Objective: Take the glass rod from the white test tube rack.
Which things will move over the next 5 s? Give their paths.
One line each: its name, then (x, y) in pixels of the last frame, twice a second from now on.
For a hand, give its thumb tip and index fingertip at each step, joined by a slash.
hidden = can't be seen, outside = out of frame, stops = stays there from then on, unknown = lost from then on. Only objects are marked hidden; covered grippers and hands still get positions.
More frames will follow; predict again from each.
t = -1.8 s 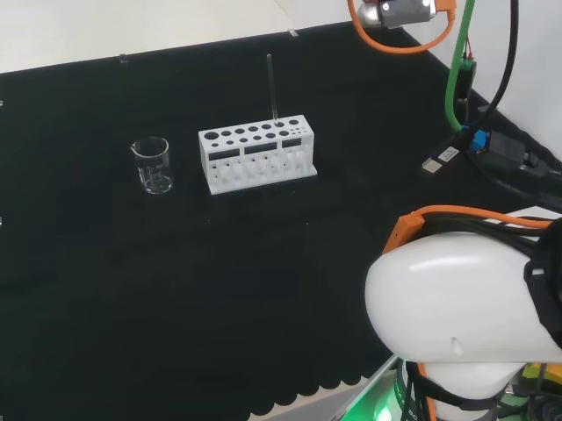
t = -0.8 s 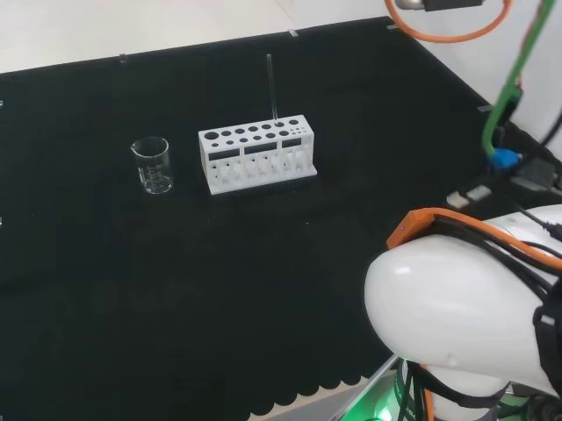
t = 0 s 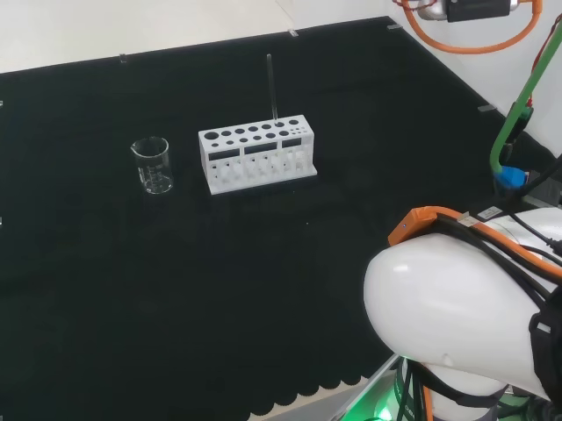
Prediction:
robot hand: outside outside outside outside outside outside outside outside outside (266, 9)/(271, 0) (265, 21)/(270, 7)

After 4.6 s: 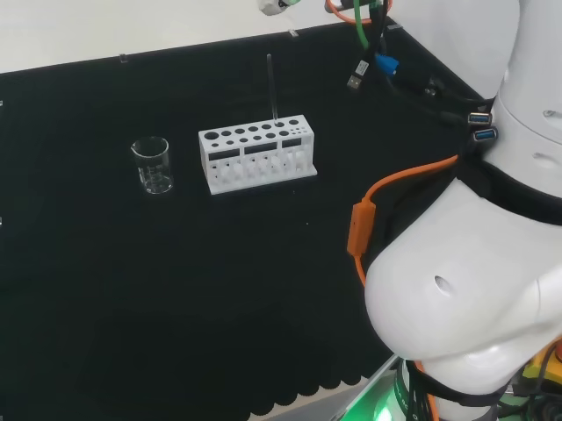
robot hand: (266, 9)/(271, 0) (265, 23)/(270, 8) (264, 38)/(268, 16) (263, 50)/(267, 23) (262, 62)/(267, 38) (259, 72)/(265, 51) (255, 79)/(261, 61) (255, 84)/(260, 68) (262, 84)/(263, 69) (268, 82)/(267, 69) (269, 81)/(267, 68)

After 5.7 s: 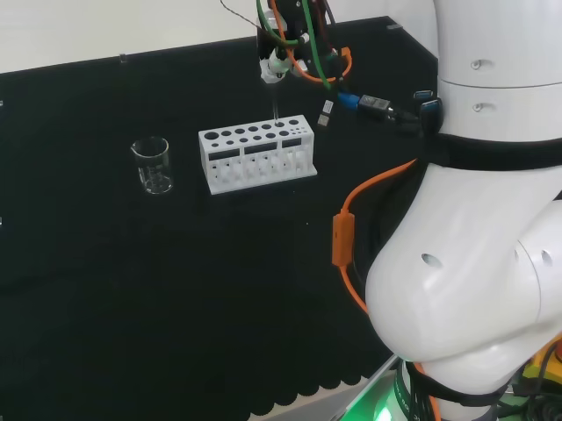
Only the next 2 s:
glass rod: (275, 105) (276, 97) (277, 77) (279, 59) (277, 52)
robot hand: (270, 78)/(267, 68) (274, 75)/(269, 64) (274, 57)/(268, 46) (277, 41)/(270, 29) (274, 31)/(268, 18)

